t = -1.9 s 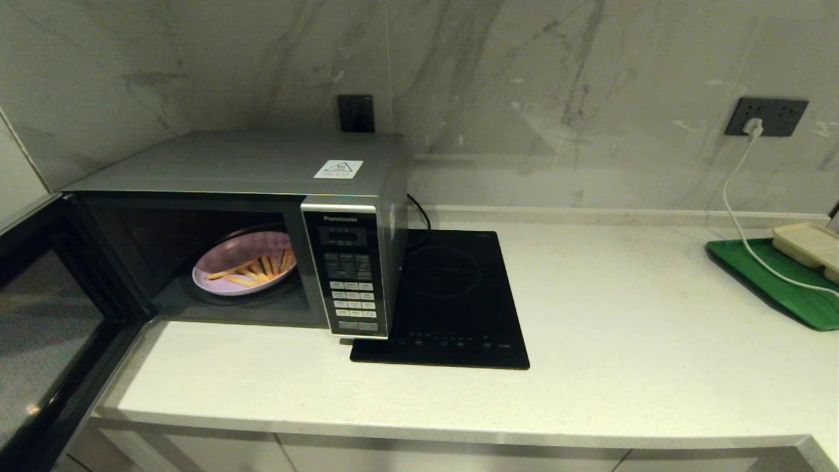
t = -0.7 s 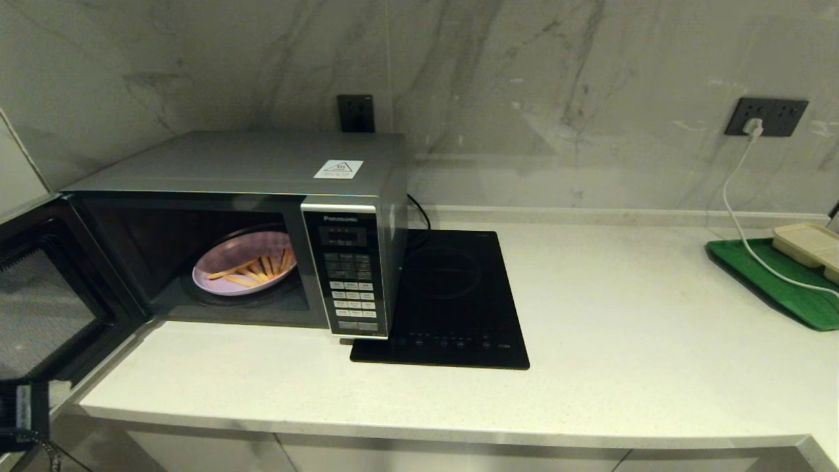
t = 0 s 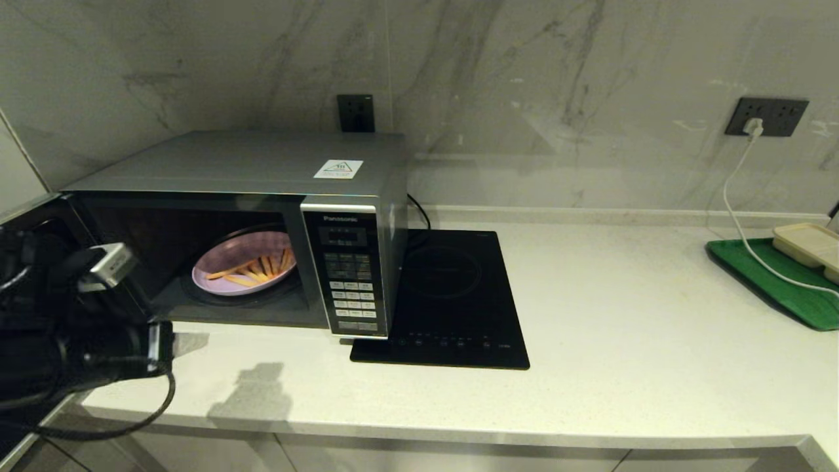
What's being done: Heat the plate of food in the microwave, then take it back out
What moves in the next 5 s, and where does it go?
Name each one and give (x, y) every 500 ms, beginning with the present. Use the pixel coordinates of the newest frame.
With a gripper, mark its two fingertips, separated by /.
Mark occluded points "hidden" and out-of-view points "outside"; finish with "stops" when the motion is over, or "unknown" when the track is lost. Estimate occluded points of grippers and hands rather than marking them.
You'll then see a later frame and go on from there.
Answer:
robot's left gripper: (162, 342)/(199, 339) (209, 341)/(240, 285) (171, 360)/(190, 294) (216, 328)/(231, 264) (225, 341)/(242, 281) (226, 337)/(242, 278) (224, 344)/(239, 285) (223, 350)/(240, 291) (221, 348)/(238, 289) (219, 355)/(236, 295) (215, 357)/(233, 295)

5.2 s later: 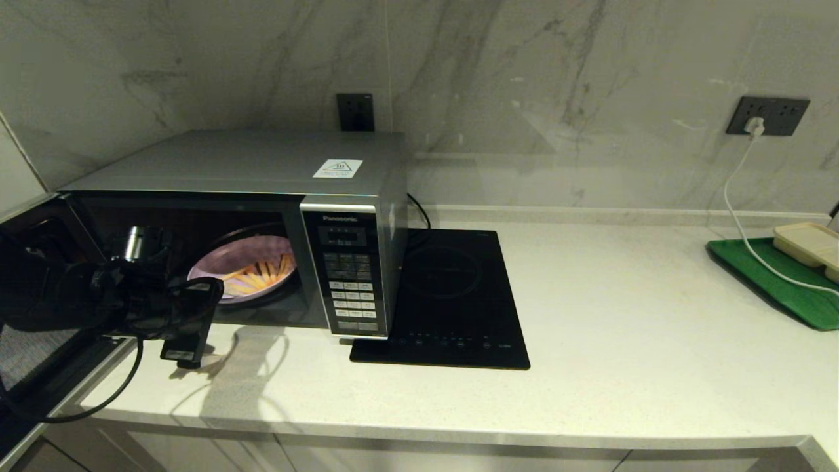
purple plate of fries: (243, 269) (242, 269) (241, 275) (248, 282) (248, 282) (250, 276) (251, 270) (240, 275) (224, 291) (225, 302) (225, 332)
robot's left gripper: (215, 356)/(233, 295) (217, 350)/(236, 290) (220, 340)/(230, 308) (225, 326)/(226, 323) (227, 323)/(228, 320) (236, 301)/(237, 298) (235, 304)/(236, 302) (210, 312)/(211, 310) (189, 328)/(190, 325) (189, 344)/(190, 341) (181, 365)/(182, 361)

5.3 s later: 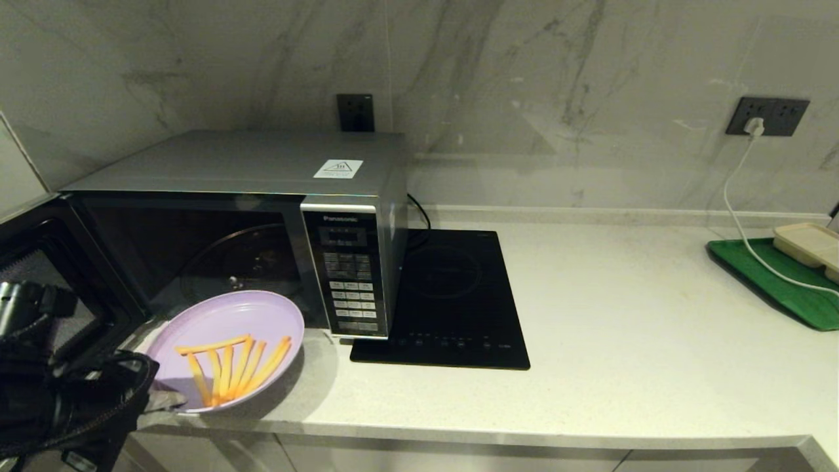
purple plate of fries: (224, 351) (277, 378) (355, 384) (405, 387) (450, 388) (463, 377) (475, 366) (481, 358) (486, 354) stops
robot's left gripper: (174, 405)/(176, 402) (212, 431)/(214, 428) (290, 425)/(293, 422) (348, 428)/(350, 426) (389, 408)/(391, 406) (411, 392)/(413, 390) (423, 379)/(425, 377) (427, 370)/(429, 369) (436, 366)/(438, 364) stops

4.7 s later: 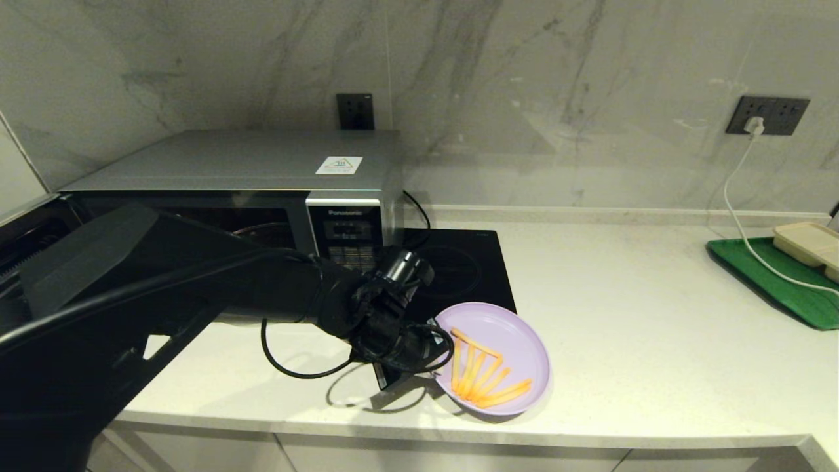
purple plate of fries: (489, 358) (491, 355) (495, 357) (506, 363) stops
robot's left gripper: (435, 373)/(437, 372) (435, 371)/(438, 370) (437, 368)/(439, 367) (426, 375)/(451, 358) (402, 379)/(446, 348) (369, 392)/(427, 352) (284, 431)/(359, 390) (126, 413)/(146, 407) outside outside outside

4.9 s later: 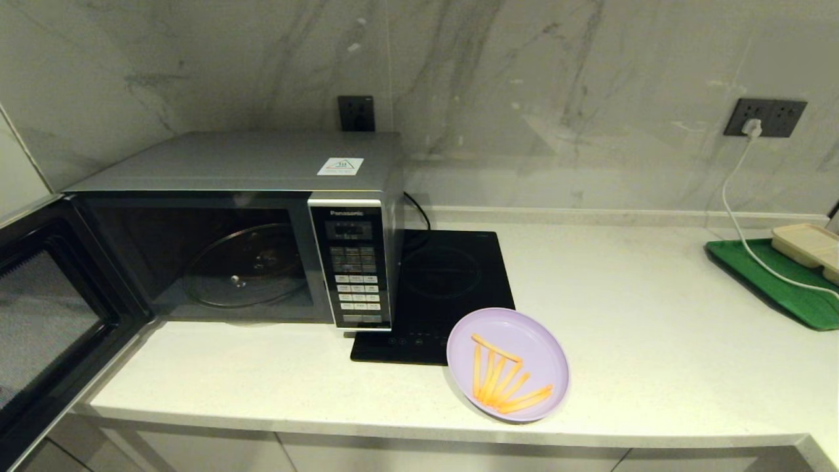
microwave door: (43, 320) (43, 320) (43, 320) (43, 320) (43, 320) (43, 320) (52, 332) (131, 338) (183, 282) (182, 292) (189, 277)
robot's left gripper: outside outside outside outside outside outside outside (7, 324)/(10, 322) (80, 324)/(83, 322) (189, 295)/(191, 294) (240, 273)/(242, 272)

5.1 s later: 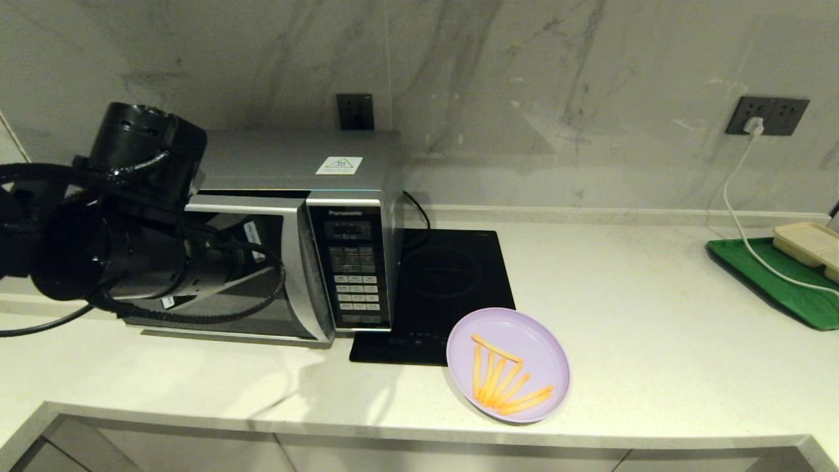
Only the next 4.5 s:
robot's left gripper: (255, 265)/(257, 264) (284, 235)/(286, 235) (288, 223)/(290, 223) (284, 217)/(286, 217) (210, 207)/(212, 207) outside outside outside outside outside

